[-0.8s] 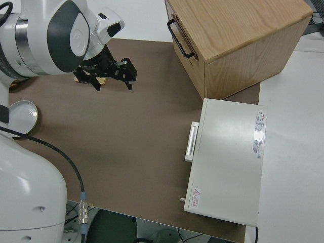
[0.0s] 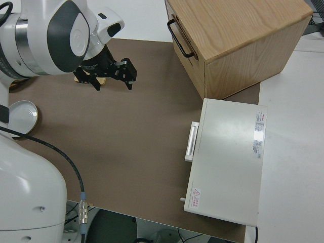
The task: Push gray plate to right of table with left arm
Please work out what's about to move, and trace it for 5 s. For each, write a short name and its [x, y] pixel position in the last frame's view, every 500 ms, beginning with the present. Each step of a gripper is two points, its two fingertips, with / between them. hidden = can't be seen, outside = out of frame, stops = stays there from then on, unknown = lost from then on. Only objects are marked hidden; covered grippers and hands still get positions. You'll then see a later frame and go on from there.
gray plate: [21, 119] [21, 119] [21, 119] [21, 119] [21, 119] [21, 119] [21, 119] [21, 119] [21, 119] [34, 117] [53, 118]
left gripper: outside outside outside outside outside [10, 117]/[6, 124] [9, 120]/[6, 123] [8, 120]/[7, 123] [8, 120]/[7, 123] [21, 118]/[20, 120] [40, 121]/[38, 122]

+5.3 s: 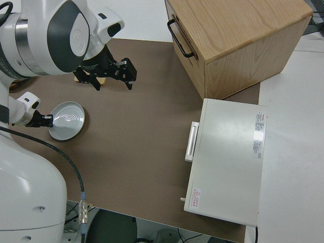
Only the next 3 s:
gray plate: [66, 120] [75, 126] [83, 131] [90, 135] stops
left gripper: [53, 125]/[51, 127] [62, 129]/[59, 132] [70, 132]/[67, 137] [73, 133]/[67, 139] [48, 121]/[34, 125] [29, 111]/[7, 113] outside

